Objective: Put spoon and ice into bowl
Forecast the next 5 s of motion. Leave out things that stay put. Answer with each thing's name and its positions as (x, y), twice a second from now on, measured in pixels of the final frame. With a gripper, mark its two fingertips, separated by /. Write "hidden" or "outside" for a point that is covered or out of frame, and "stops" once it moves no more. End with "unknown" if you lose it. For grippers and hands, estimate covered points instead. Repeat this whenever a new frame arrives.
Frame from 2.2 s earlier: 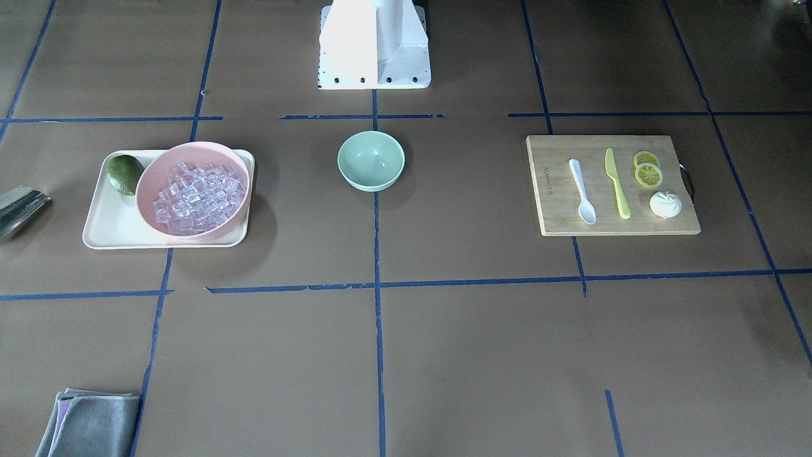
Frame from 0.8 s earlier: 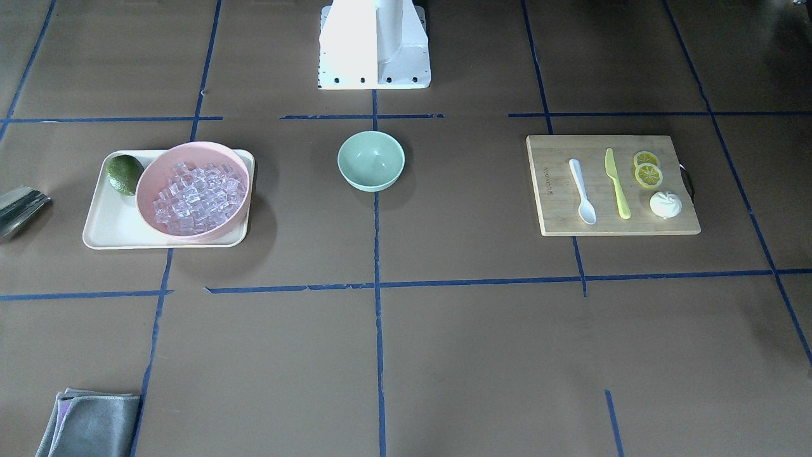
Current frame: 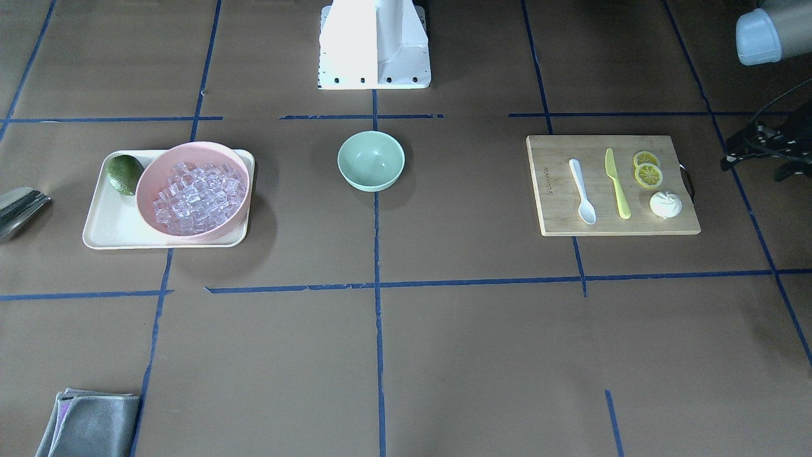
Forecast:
white plastic spoon: (582, 194) (582, 194) (582, 194) (582, 194) (582, 194) (582, 192) (581, 185) (580, 177) (545, 156) (498, 129) (458, 129)
robot's left gripper: (779, 174)/(729, 164) (685, 172)/(638, 171) (629, 182)/(585, 182) (610, 192)/(569, 192) (607, 195)/(568, 195) (599, 194)/(566, 195) (587, 194)/(572, 195) (579, 184)/(573, 184) (567, 151)/(560, 151) (512, 131)/(505, 131) (425, 115)/(418, 115)

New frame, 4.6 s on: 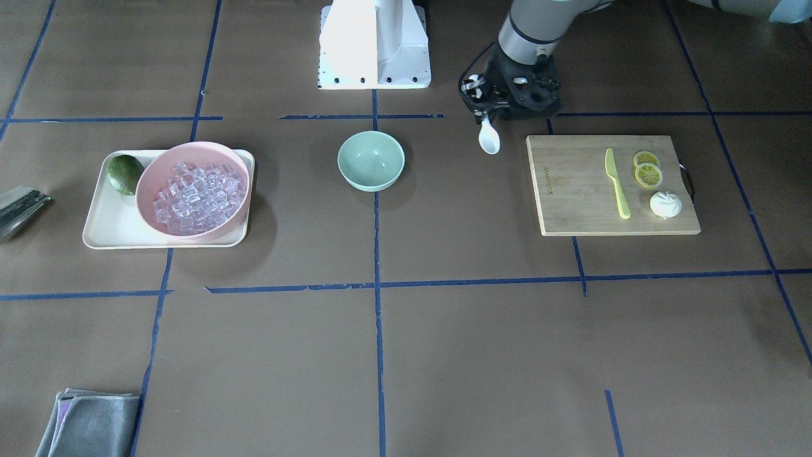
white plastic spoon: (487, 123) (449, 131) (411, 138) (373, 145) (371, 148) stops
robot's left gripper: (490, 121)/(482, 122) (408, 121)/(401, 121) (373, 140)/(366, 141) (371, 139)/(363, 139) (388, 132)/(349, 134) (427, 130)/(380, 130) (530, 111)/(481, 109) (606, 91)/(551, 89) (649, 90)/(591, 88) (670, 90)/(612, 87) (671, 89)/(613, 87)
robot's right gripper: outside outside (41, 164)/outside (80, 164)/(28, 169) (120, 169)/(68, 173) (167, 179)/(116, 182) (202, 183)/(151, 191) (208, 189)/(158, 199) (211, 189)/(168, 198) (211, 190)/(177, 197) (198, 194)/(184, 197)

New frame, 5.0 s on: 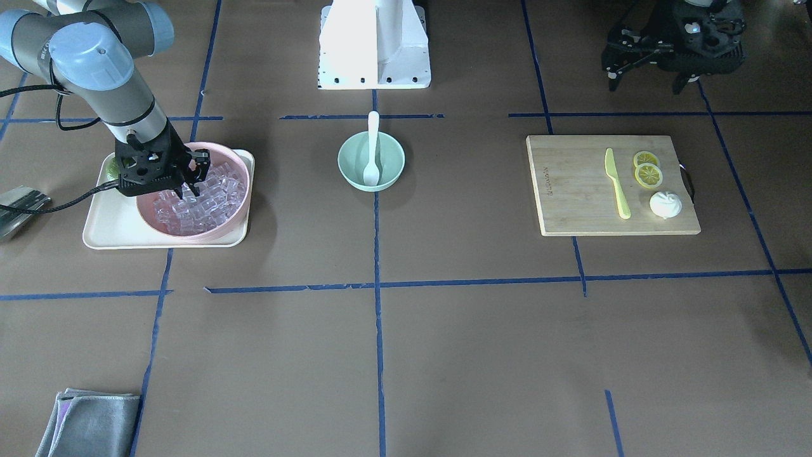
clear ice cube: (189, 193) (231, 179) (272, 166) (314, 152) (339, 159) (363, 168) (378, 172) stops
robot's left gripper: (671, 89)/(613, 87) (684, 85)/(626, 82) (756, 93)/(695, 87) outside/(782, 136) outside outside outside outside outside outside outside
robot's right gripper: (198, 194)/(184, 197) (206, 183)/(194, 185) (266, 165)/(254, 168) (322, 152)/(310, 154) (359, 149)/(348, 151) (379, 142)/(350, 147) (378, 143)/(331, 151) (308, 164)/(256, 173) (169, 194)/(108, 206) outside outside

